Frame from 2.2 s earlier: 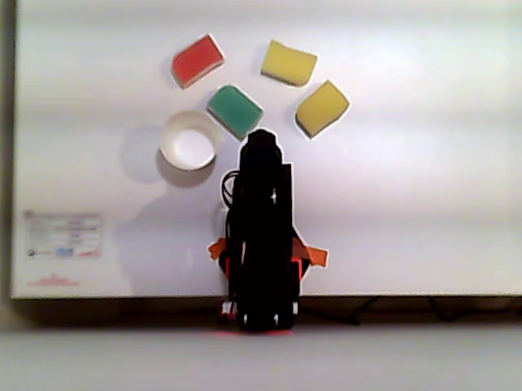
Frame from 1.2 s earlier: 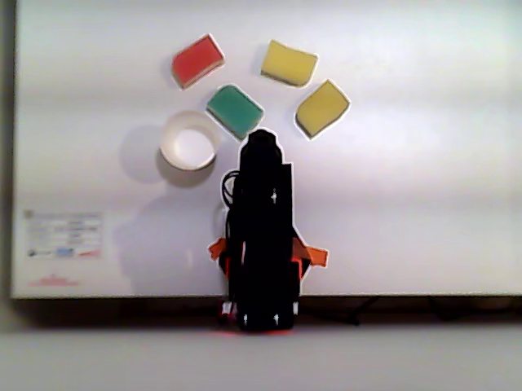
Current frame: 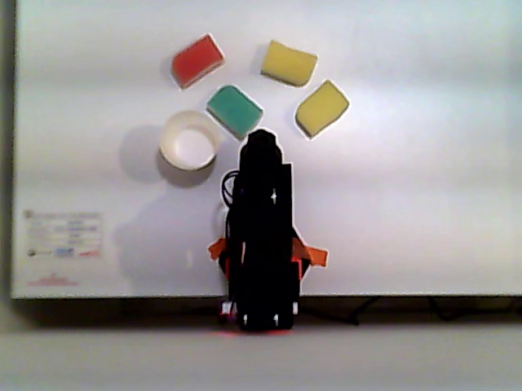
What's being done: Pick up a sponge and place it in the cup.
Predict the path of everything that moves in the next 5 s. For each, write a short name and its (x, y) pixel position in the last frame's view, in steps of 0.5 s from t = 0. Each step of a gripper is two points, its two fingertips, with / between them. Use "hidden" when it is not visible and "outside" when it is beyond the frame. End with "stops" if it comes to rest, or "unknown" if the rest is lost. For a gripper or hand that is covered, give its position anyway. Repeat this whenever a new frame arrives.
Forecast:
darker yellow sponge: (322, 109) (322, 109) (322, 109) (322, 109) (322, 109) (322, 109) (322, 109) (322, 109) (323, 108) (334, 103) (360, 96)
black robot gripper: (258, 142)/(264, 142) (263, 142)/(269, 142) (270, 136)/(277, 137) (279, 127)/(286, 128) (288, 118)/(295, 120) (300, 107)/(309, 110) (308, 96)/(321, 99) (298, 89)/(318, 94) (293, 89)/(315, 94) (298, 89)/(320, 95) (304, 90)/(333, 99)

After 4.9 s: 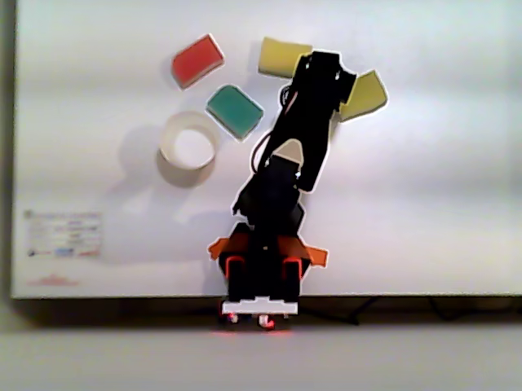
light yellow sponge: (285, 58) (285, 58) (285, 58) (285, 58) (287, 57) (288, 57) (288, 54) (285, 48) hidden (247, 85) (207, 95)
black robot gripper: (303, 90)/(333, 99) (308, 91)/(335, 99) (311, 85)/(335, 93) (302, 71)/(329, 78) (292, 63)/(322, 69) (282, 55)/(315, 61) (276, 49)/(308, 53) (275, 44)/(299, 47) (263, 46)/(285, 46) (245, 86)/(268, 86) (205, 98)/(227, 92)

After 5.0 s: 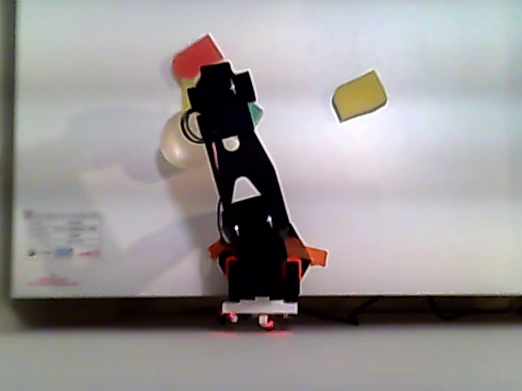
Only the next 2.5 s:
light yellow sponge: (207, 95) (215, 120) (206, 131) (195, 143) stops
black robot gripper: (205, 98)/(227, 92) (210, 122)/(232, 116) (204, 126)/(230, 118) (199, 119)/(229, 110) (228, 124)/(256, 121) (250, 142)/(272, 143)

